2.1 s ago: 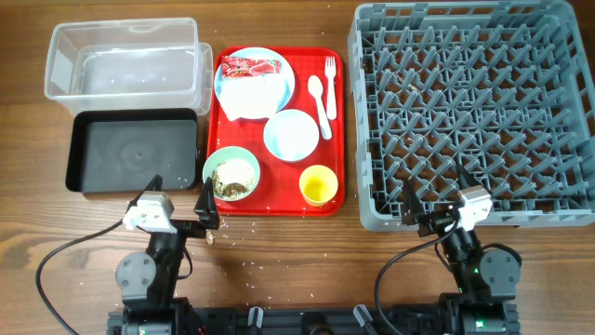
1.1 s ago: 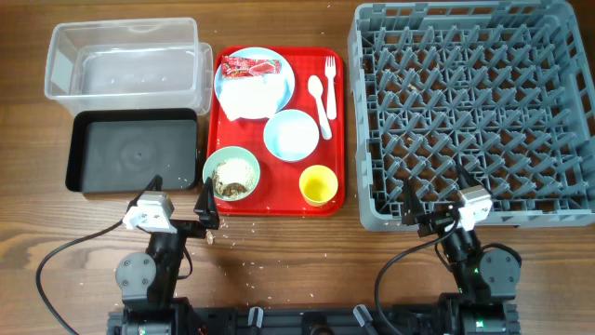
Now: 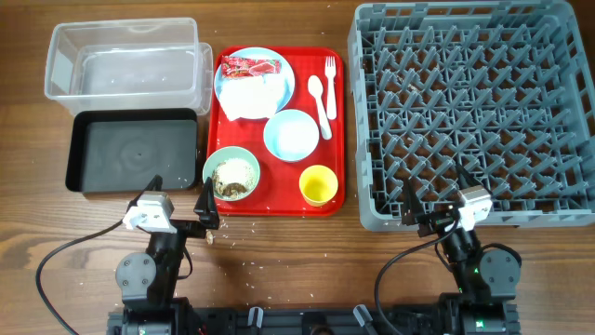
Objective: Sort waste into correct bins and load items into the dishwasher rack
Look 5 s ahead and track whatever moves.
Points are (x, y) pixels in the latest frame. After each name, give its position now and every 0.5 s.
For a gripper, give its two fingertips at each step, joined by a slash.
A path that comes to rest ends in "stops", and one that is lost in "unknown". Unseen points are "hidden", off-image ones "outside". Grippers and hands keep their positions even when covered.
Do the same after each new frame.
large white napkin: (248, 99) (248, 99) (248, 99) (248, 99) (248, 99) (225, 82) (189, 58) (154, 33) (128, 55) (113, 72) (113, 72)
robot's left gripper: (161, 176)/(208, 179) (159, 174)/(207, 177) (129, 120)/(189, 129) (199, 27)/(248, 28) (239, 89)/(272, 90) (253, 98)/(253, 98) (237, 47)/(237, 47) (152, 44)/(152, 44) (141, 41)/(186, 31) (215, 45)/(251, 47) (240, 63)/(270, 69)
robot's right gripper: (407, 178)/(456, 165) (409, 175)/(460, 161) (427, 138)/(488, 120) (415, 112)/(466, 100) (399, 125)/(443, 115) stops

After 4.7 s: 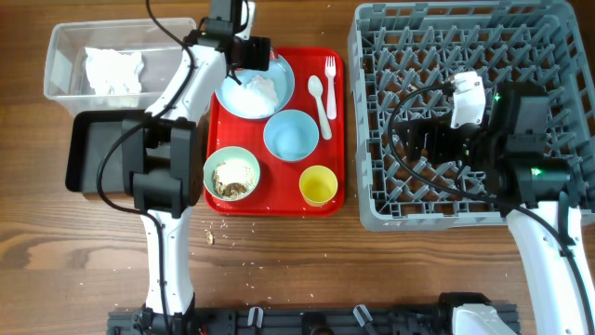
red wrapper: (249, 59) (249, 57) (236, 29) (178, 48) (145, 71) (145, 71) (145, 71) hidden (145, 71) stops
small crumpled white tissue: (259, 96) (259, 96) (259, 96) (259, 96) (259, 96) (259, 96) (171, 39) hidden (177, 73) stops
green bowl: (232, 174) (232, 174) (232, 174) (232, 174) (232, 174) (232, 174) (232, 174) (232, 174) (232, 174) (232, 167) (175, 148)
rice and food scraps: (233, 179) (233, 179) (233, 179) (233, 179) (233, 179) (233, 179) (233, 179) (233, 179) (233, 179) (234, 172) (176, 165)
robot's left gripper: (233, 49)/(267, 54) (244, 64)/(269, 70) (253, 53)/(253, 53) (154, 47)/(168, 44) (237, 68)/(268, 68) (260, 93)/(264, 93) (165, 22)/(168, 21) (211, 90)/(238, 85) (256, 166)/(279, 167) (263, 176)/(263, 176) (179, 116)/(179, 116)

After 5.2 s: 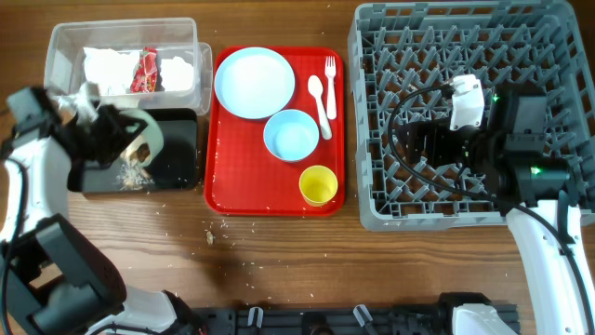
green bowl: (137, 138) (149, 112) (159, 118) (230, 164) (240, 166) stops
rice and food scraps: (136, 164) (140, 157) (146, 156) stops
yellow cup: (318, 185) (318, 185) (318, 185) (318, 185) (318, 185) (318, 185) (325, 166) (324, 106) (334, 112) (375, 129) (401, 166)
robot's left gripper: (147, 123)/(147, 123) (138, 102)/(138, 102) (127, 99)/(127, 99) (256, 148)/(256, 148) (262, 164)/(278, 161) (301, 173)/(321, 178) (312, 172)/(312, 172) (304, 108)/(304, 108) (307, 107)/(307, 107) (281, 95)/(288, 89) (247, 112)/(267, 106)
robot's right gripper: (397, 130)/(441, 122) (397, 130)/(441, 122) (397, 129)/(441, 121) (398, 128)/(442, 121) (398, 128)/(442, 120) (398, 128)/(442, 120) (391, 124)/(433, 116) (344, 118)/(350, 96) (326, 120)/(333, 101) (367, 117)/(382, 118) (398, 177)/(427, 182)

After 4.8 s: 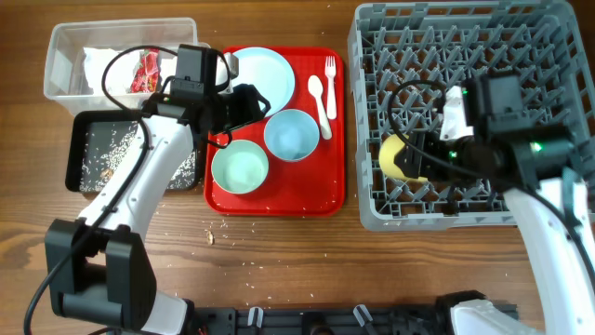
green bowl: (240, 167) (240, 167) (240, 167) (240, 167) (240, 167) (240, 167) (240, 167) (250, 163) (302, 136) (428, 64) (413, 88)
yellow cup: (403, 158) (397, 179) stops
light blue bowl: (291, 135) (291, 135) (291, 132) (325, 100) (407, 26) hidden (395, 41) (384, 62) stops
robot's left gripper: (250, 113)/(268, 106) (247, 112)/(266, 106) (176, 98)/(223, 99) (172, 86)/(220, 96) (81, 94)/(117, 69) stops
robot's right gripper: (400, 161)/(429, 166) (385, 172)/(429, 178) (309, 125)/(333, 125) (320, 132)/(320, 132) (455, 11)/(455, 11) (423, 16)/(423, 16) (356, 44)/(372, 29) (259, 169)/(279, 162) (334, 112)/(334, 112) (439, 68)/(440, 68) (426, 82)/(426, 82)

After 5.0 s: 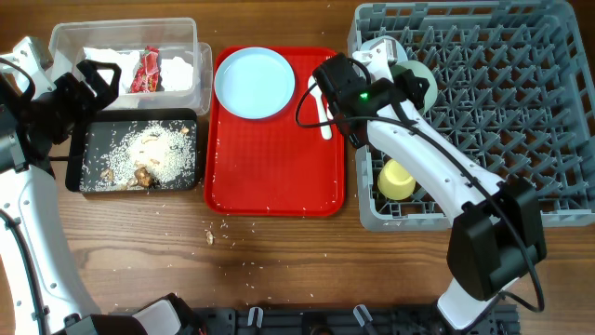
green bowl: (413, 88) (417, 91) (403, 102) hidden hidden (385, 132) stops
light blue plate: (255, 83) (255, 83) (255, 83) (255, 83) (260, 87) (266, 92) (386, 39) (439, 71) stops
robot's right gripper: (426, 82)/(426, 82) (432, 85)/(432, 85) (400, 96)/(406, 91) (283, 65)/(329, 50) (272, 94)/(294, 99) (302, 121)/(303, 121) (450, 36)/(451, 36) (483, 55)/(483, 55) (364, 35)/(408, 34) (295, 86)/(328, 83) (310, 102)/(313, 102)

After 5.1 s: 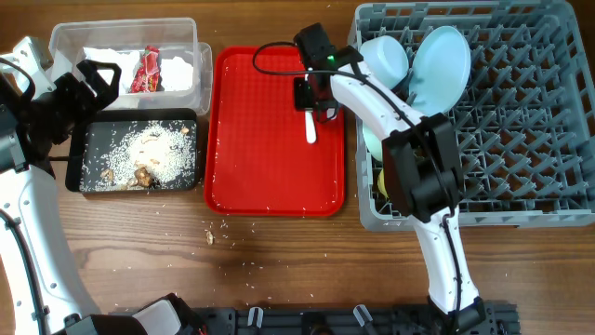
white plastic spoon: (309, 110) (377, 135) (444, 160) (434, 179) hidden hidden hidden (434, 179) stops
white plastic fork: (331, 87) (331, 87) (331, 87) (331, 87) (331, 87) (331, 87) (318, 95) (384, 126) (432, 155) (432, 174) (431, 181)
robot's right gripper: (307, 104)/(308, 104) (323, 91)/(324, 91) (445, 146)/(447, 147) (438, 144)/(451, 145) (304, 68)/(336, 65) (309, 92)/(336, 89) (310, 93)/(310, 93) (366, 113)/(367, 112) (452, 163)/(453, 164) (424, 140)/(447, 145) (457, 159)/(520, 160)

